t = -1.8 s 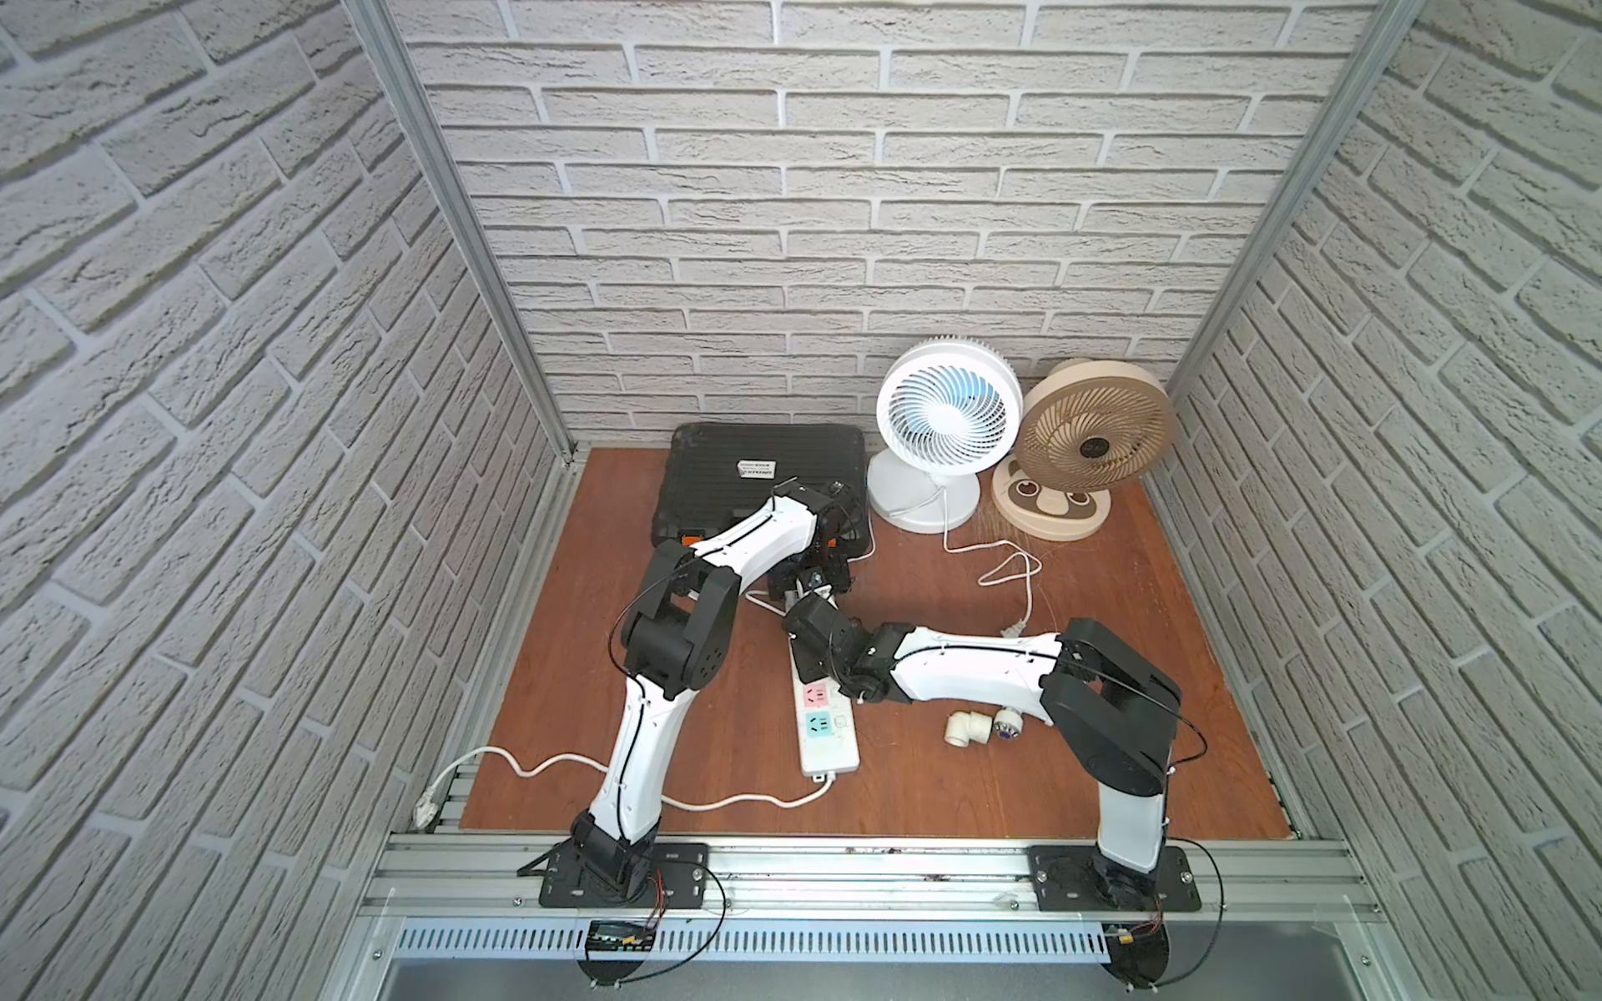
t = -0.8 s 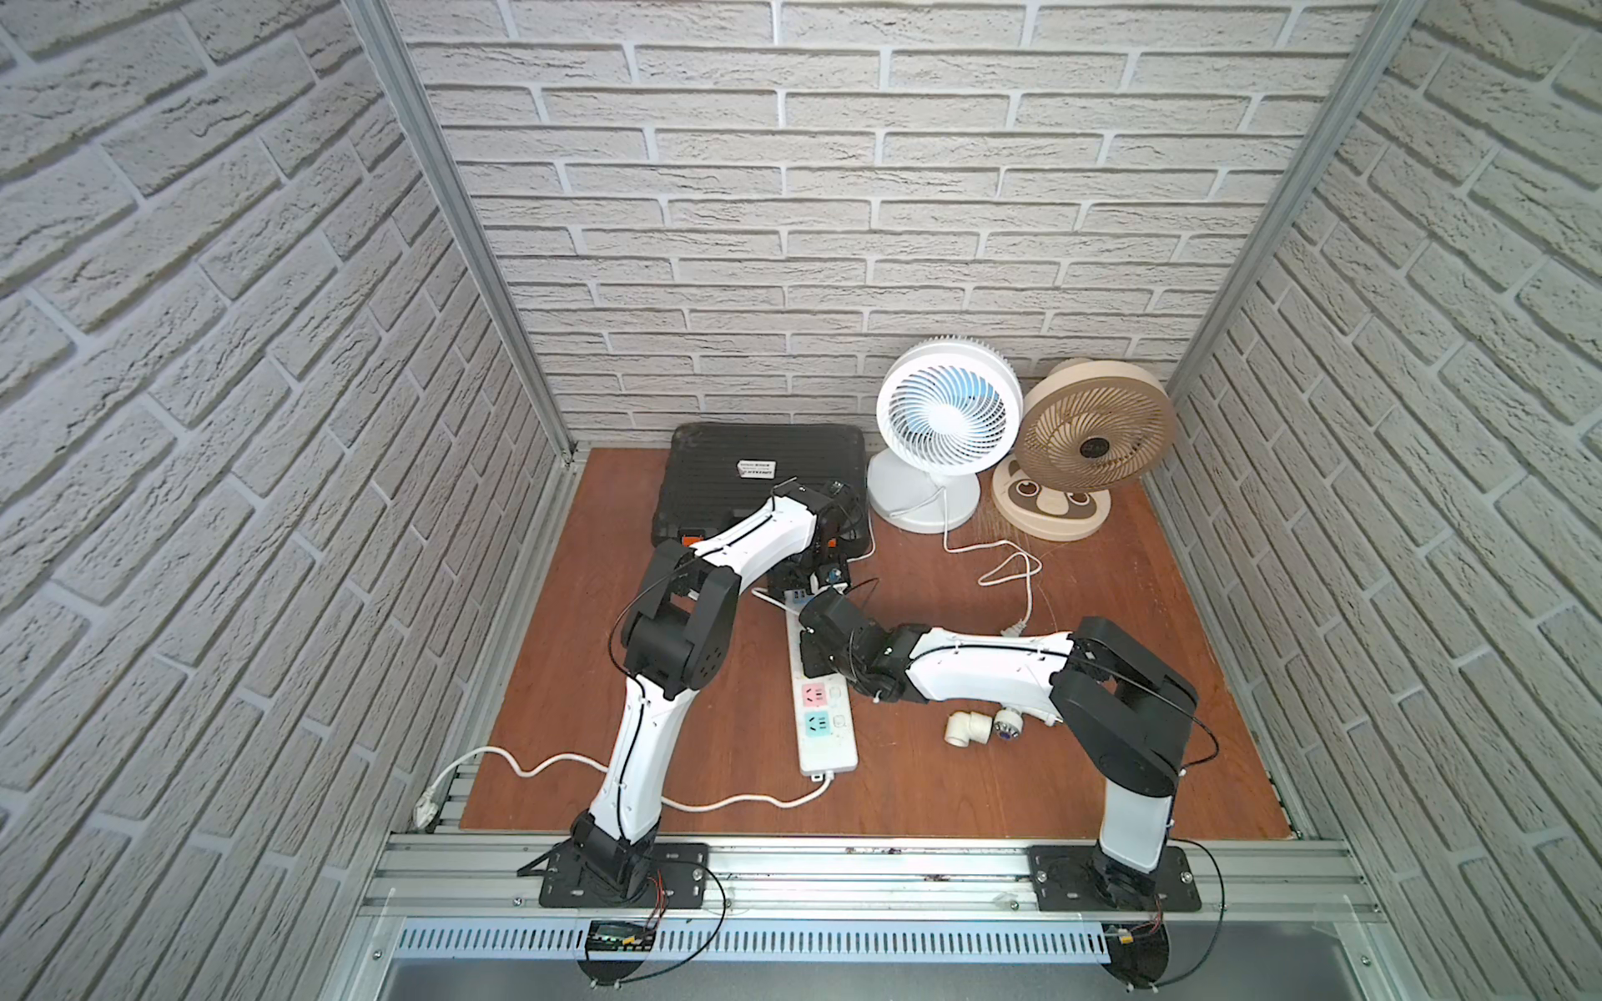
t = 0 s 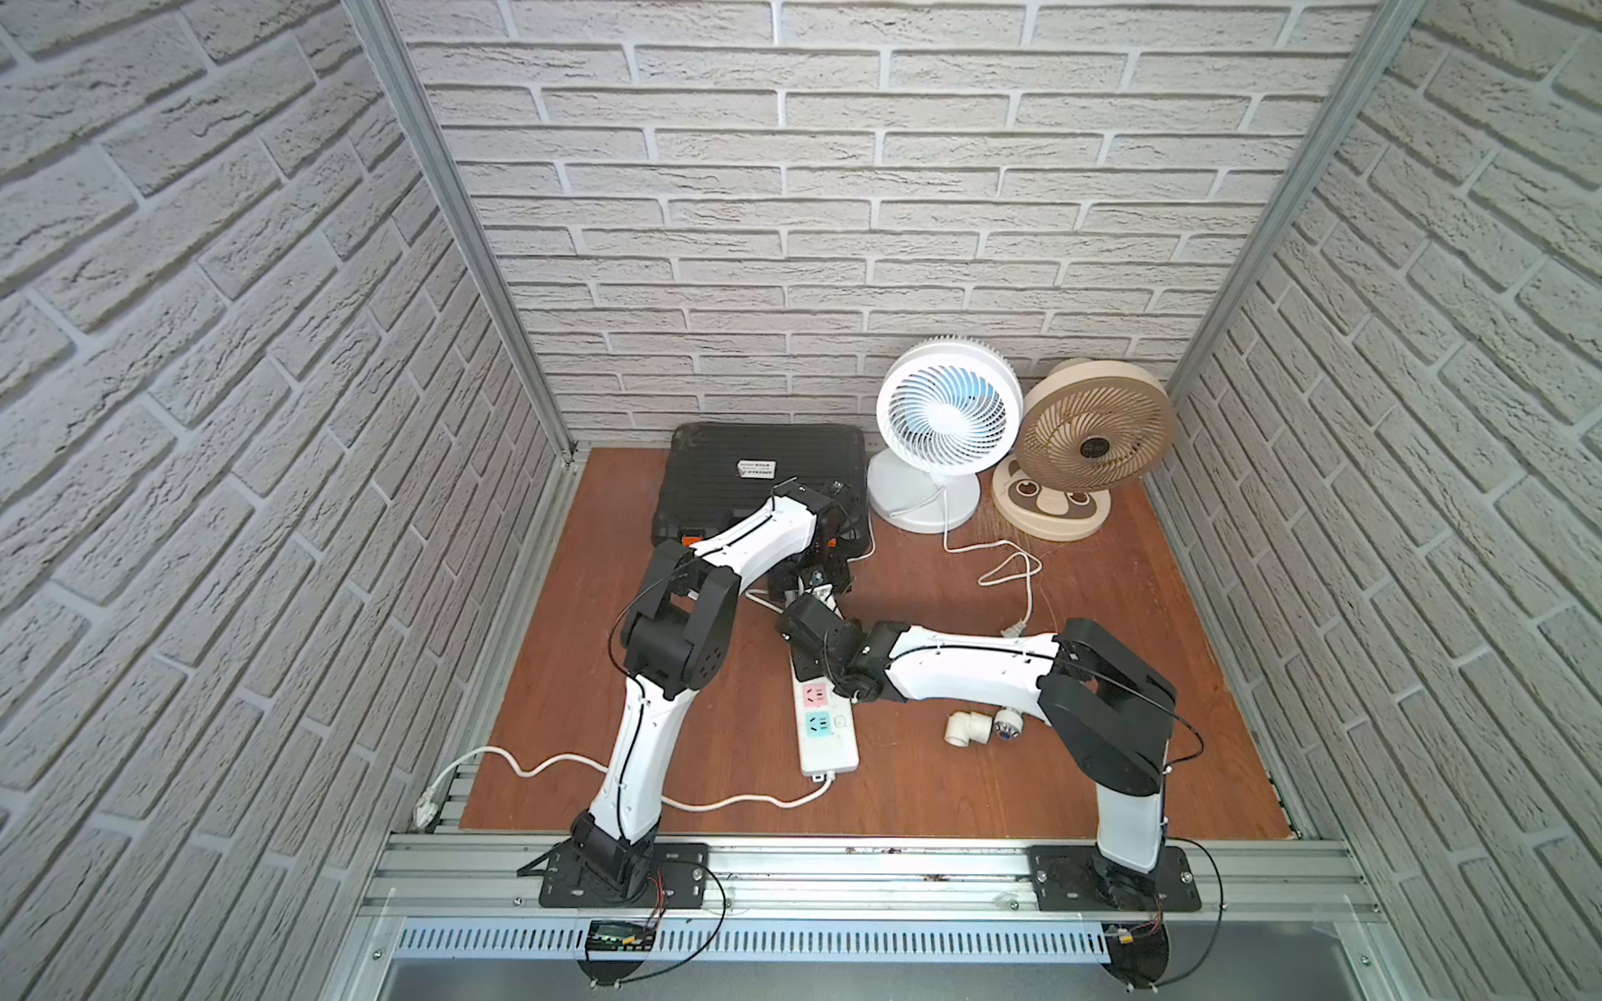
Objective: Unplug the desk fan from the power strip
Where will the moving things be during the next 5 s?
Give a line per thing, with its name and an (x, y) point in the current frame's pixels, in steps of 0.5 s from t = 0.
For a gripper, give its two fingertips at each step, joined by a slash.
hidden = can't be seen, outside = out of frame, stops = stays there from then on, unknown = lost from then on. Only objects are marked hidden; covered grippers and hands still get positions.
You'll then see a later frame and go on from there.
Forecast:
left gripper: (793, 591)/(824, 588) (793, 591)/(824, 588) (796, 603)/(826, 601) (793, 604)/(823, 601) (791, 606)/(821, 603) (793, 598)/(823, 594) (790, 571)/(821, 560) (750, 546)/(782, 532) (723, 546)/(754, 533) (712, 561)/(742, 549) (707, 570)/(737, 557)
right gripper: (798, 618)/(816, 613) (804, 618)/(821, 613) (809, 623)/(826, 618) (806, 625)/(824, 619) (805, 631)/(823, 623) (801, 629)/(819, 622) (802, 615)/(819, 607) (844, 560)/(860, 554) (894, 526)/(909, 521) (929, 508)/(944, 503) (892, 529)/(908, 524)

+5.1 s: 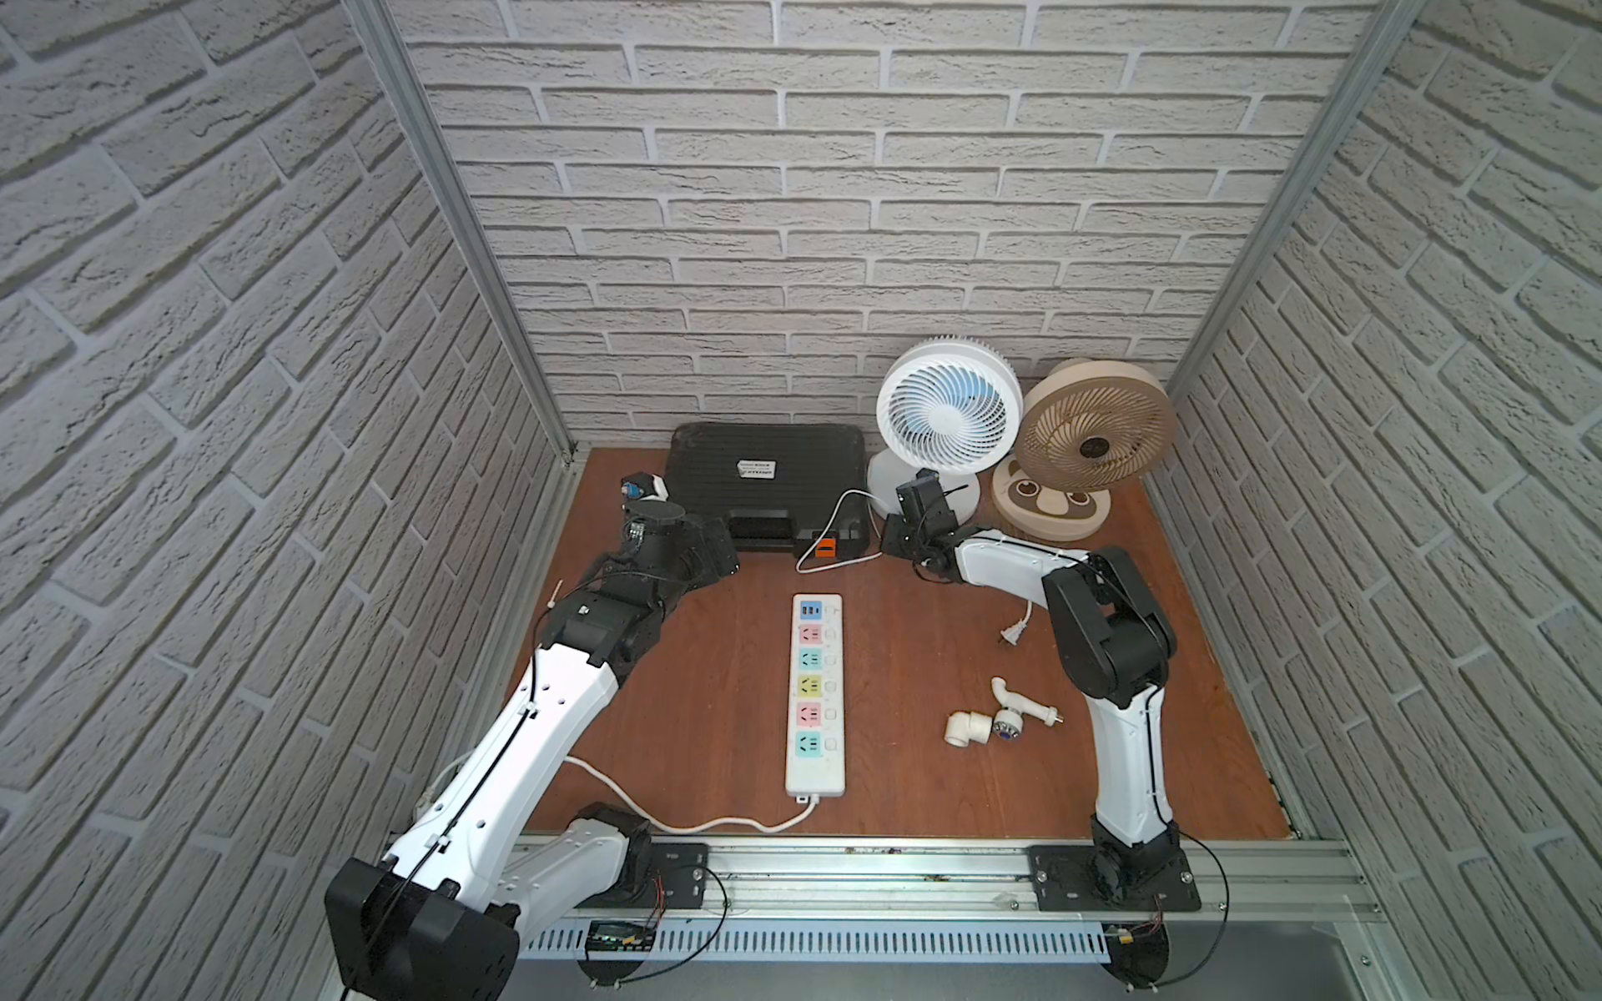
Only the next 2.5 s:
left gripper: (706, 571)/(736, 558) (708, 571)/(738, 561) (701, 585)/(731, 575) (674, 600)/(704, 590) (616, 613)/(684, 605) (603, 604)/(683, 600)
right gripper: (886, 533)/(901, 528) (884, 533)/(904, 528) (893, 517)/(932, 514) (962, 571)/(1018, 571) (1010, 591)/(1094, 591) (1029, 591)/(1119, 595)

